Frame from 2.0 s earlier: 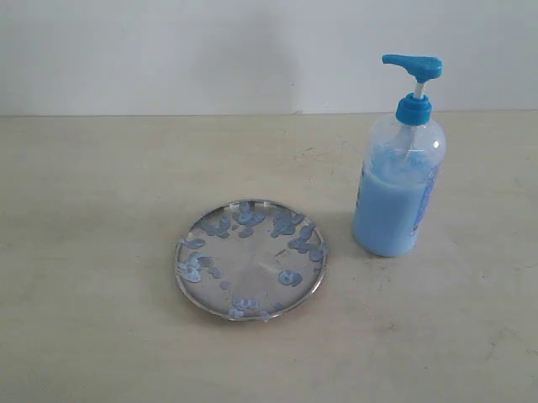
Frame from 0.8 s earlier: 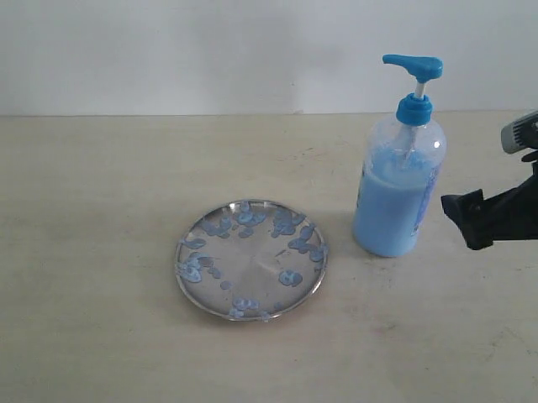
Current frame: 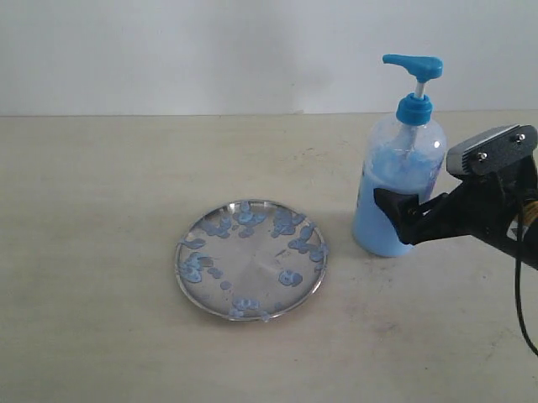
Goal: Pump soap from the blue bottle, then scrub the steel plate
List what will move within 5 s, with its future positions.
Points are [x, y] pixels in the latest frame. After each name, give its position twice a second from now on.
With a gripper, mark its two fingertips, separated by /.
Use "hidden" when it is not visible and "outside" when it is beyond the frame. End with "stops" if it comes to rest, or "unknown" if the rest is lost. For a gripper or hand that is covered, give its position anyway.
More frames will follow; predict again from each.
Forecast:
blue soap pump bottle: [399, 175] [399, 163] [397, 152] [369, 165] [371, 187] [399, 175] [404, 160] [403, 153] [392, 154] [382, 157] [372, 164]
right gripper: [375, 194]/[420, 179] [359, 179]/[406, 166] [355, 170]/[401, 157] [335, 196]/[382, 174] [350, 252]/[393, 207] [376, 235]/[418, 192] [369, 201]/[415, 171] [353, 177]/[405, 161] [349, 184]/[399, 164] [345, 196]/[392, 171] [340, 217]/[385, 184]

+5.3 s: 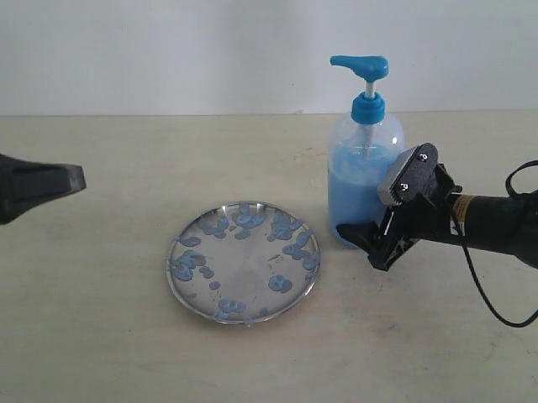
blue soap pump bottle: [366, 168] [361, 172] [357, 176] stops
left gripper: [84, 182]/[82, 171] [98, 107]/[95, 96] [120, 46]/[118, 34] [178, 42]/[177, 30] [251, 6]/[250, 0] [289, 22]/[290, 9] [343, 32]/[345, 18] [362, 52]/[364, 40] [377, 77]/[380, 65] [374, 104]/[377, 94] [363, 79]/[366, 68]
right gripper: [338, 229]/[380, 191] [337, 236]/[378, 197] [337, 242]/[377, 202] stops

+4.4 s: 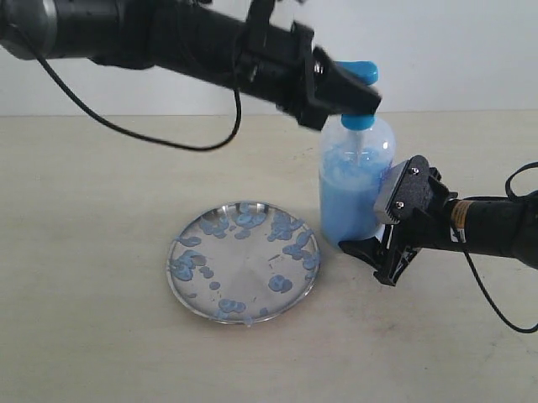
blue soap pump bottle: [356, 175] [355, 176] [354, 176] [353, 177] [352, 178] [351, 178] [353, 178] [353, 178] [353, 177] [354, 172] [357, 162]
left gripper: [376, 109]/[379, 99] [365, 84]/[368, 73] [354, 58]/[358, 47] [352, 47]/[356, 35] [364, 58]/[367, 45] [362, 66]/[366, 53] [365, 71]/[369, 58] [367, 76]/[371, 63] [365, 74]/[369, 61] [367, 66]/[370, 54] outside
right gripper: [340, 245]/[377, 204] [339, 246]/[376, 205] [338, 246]/[376, 205] [338, 247]/[376, 206] [338, 248]/[375, 206] [338, 248]/[375, 207] [338, 248]/[375, 207] [339, 248]/[375, 207] [339, 247]/[375, 206] [339, 242]/[377, 202] [346, 215]/[385, 178]

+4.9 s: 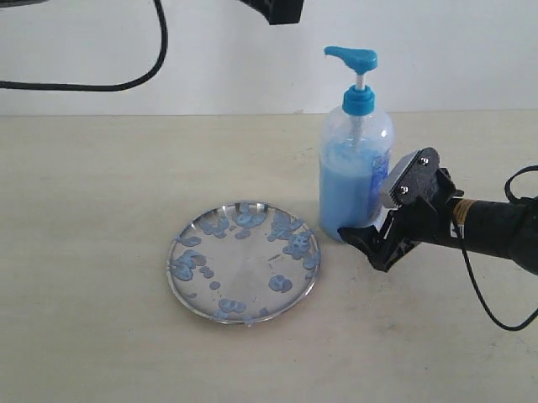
left gripper: outside outside outside outside outside [71, 116]/[62, 90] [125, 151]/[131, 125] [173, 179]/[196, 154] [234, 217]/[250, 205] [240, 234]/[261, 228] [196, 209]/[222, 202]
right gripper: [339, 231]/[382, 192] [376, 150]/[400, 122] [413, 68]/[418, 53] outside outside outside outside outside outside outside outside

